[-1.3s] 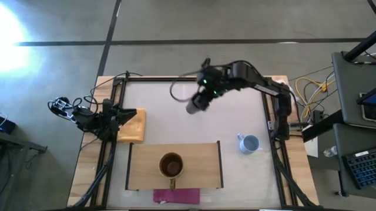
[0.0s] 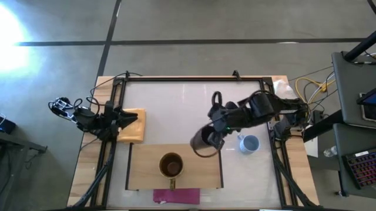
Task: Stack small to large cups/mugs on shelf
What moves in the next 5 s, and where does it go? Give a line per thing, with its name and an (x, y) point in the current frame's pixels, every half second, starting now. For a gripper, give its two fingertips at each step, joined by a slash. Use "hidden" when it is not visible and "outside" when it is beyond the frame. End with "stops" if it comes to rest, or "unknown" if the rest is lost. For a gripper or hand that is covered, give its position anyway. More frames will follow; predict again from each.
dark grey cup: (201, 138) (202, 148) (203, 157) (204, 166) (205, 165) (205, 164) (206, 163) (207, 164) (210, 164) stops
robot's left gripper: (139, 117)/(139, 119) (139, 118)/(139, 121) (136, 117)/(135, 121) (155, 135)/(153, 141) (182, 157)/(180, 165) (196, 165)/(194, 172) (201, 157)/(200, 164) stops
robot's right gripper: (211, 130)/(211, 130) (218, 152)/(218, 152) (214, 158)/(214, 158) (213, 155)/(213, 155) (212, 151)/(212, 151) (213, 151)/(213, 151) (214, 152)/(214, 152) (214, 152)/(214, 152) (213, 155)/(213, 155) (211, 156)/(212, 154) (208, 157)/(209, 154)

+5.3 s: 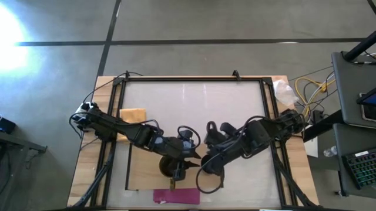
dark grey cup: (210, 164) (210, 164) (210, 164) (210, 164) (209, 164) (206, 164) (204, 164) stops
robot's left gripper: (200, 157)/(199, 164) (190, 146)/(189, 153) (182, 138)/(181, 144) (183, 139)/(182, 146) (184, 139)/(183, 145) (184, 139)/(183, 145) (184, 138)/(184, 144) (184, 138)/(184, 145) (184, 141)/(183, 147) (184, 140)/(183, 147) (184, 138)/(184, 144)
robot's right gripper: (208, 152)/(209, 149) (214, 148)/(214, 147) (222, 150)/(222, 150) (227, 166)/(227, 166) (220, 166)/(220, 166) (216, 166)/(216, 166) (215, 161)/(215, 161) (233, 145)/(235, 143) (258, 142)/(264, 141) (258, 143)/(263, 142) (256, 144)/(259, 143)

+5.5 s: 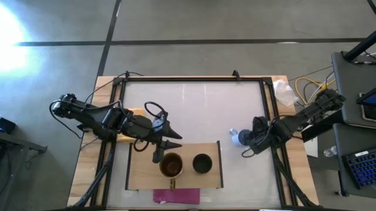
light blue mug: (241, 138) (223, 111) (184, 103) (174, 112) (171, 119) stops
robot's left gripper: (181, 137)/(181, 143) (167, 122)/(167, 128) (156, 121)/(157, 126) (144, 108)/(146, 112) (143, 110)/(146, 113) (147, 114)/(150, 118) (155, 120)/(158, 123) (162, 111)/(164, 115) (167, 107)/(169, 113) stops
robot's right gripper: (251, 136)/(251, 136) (233, 108)/(233, 108) (193, 97)/(193, 97) (179, 109)/(179, 109) (175, 112)/(177, 111) (175, 113)/(178, 111) (177, 97)/(181, 94) (193, 86)/(199, 83) (196, 89)/(202, 86) (196, 91)/(202, 88) (197, 93)/(203, 90)

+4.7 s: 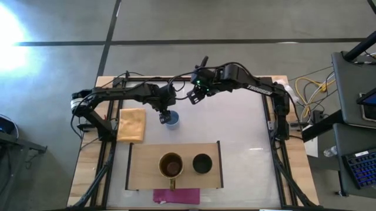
robot's left gripper: (167, 107)/(169, 113) (162, 109)/(165, 114) (161, 106)/(164, 109) (167, 107)/(168, 111) (167, 111)/(168, 114) (163, 111)/(163, 112) (159, 111)/(159, 111) (161, 110)/(161, 110) (166, 112)/(166, 112) (162, 109)/(162, 109) (158, 118)/(159, 118)
robot's right gripper: (197, 93)/(203, 89) (197, 93)/(203, 90) (196, 93)/(202, 89) (193, 94)/(198, 91) (193, 94)/(198, 91) (194, 94)/(199, 91) (194, 94)/(198, 91) (194, 94)/(198, 91) (196, 95)/(200, 92) (185, 99)/(185, 99) (184, 108)/(184, 108)

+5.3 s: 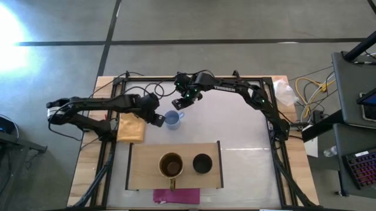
robot's left gripper: (160, 122)/(161, 122) (166, 123)/(166, 123) (166, 121)/(167, 121) (165, 121)/(166, 122) (166, 117)/(167, 117) (162, 119)/(163, 119) (167, 124)/(167, 124) (168, 124)/(168, 124) (169, 120)/(169, 120) (170, 117)/(170, 117) (165, 120)/(165, 120)
robot's right gripper: (182, 108)/(182, 108) (182, 112)/(182, 112) (182, 116)/(182, 116) (180, 112)/(180, 112) (183, 117)/(183, 117) (180, 114)/(180, 114) (183, 109)/(183, 109) (186, 112)/(186, 112) (187, 117)/(187, 117) (186, 125)/(186, 125) (181, 128)/(181, 128)

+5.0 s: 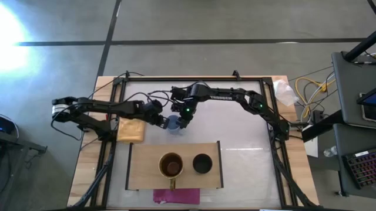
robot's right gripper: (181, 128)/(181, 128) (178, 128)/(178, 128) (175, 132)/(175, 132) (176, 125)/(176, 125) (179, 116)/(179, 116) (174, 110)/(174, 110) (176, 117)/(176, 117) (180, 120)/(180, 120) stops

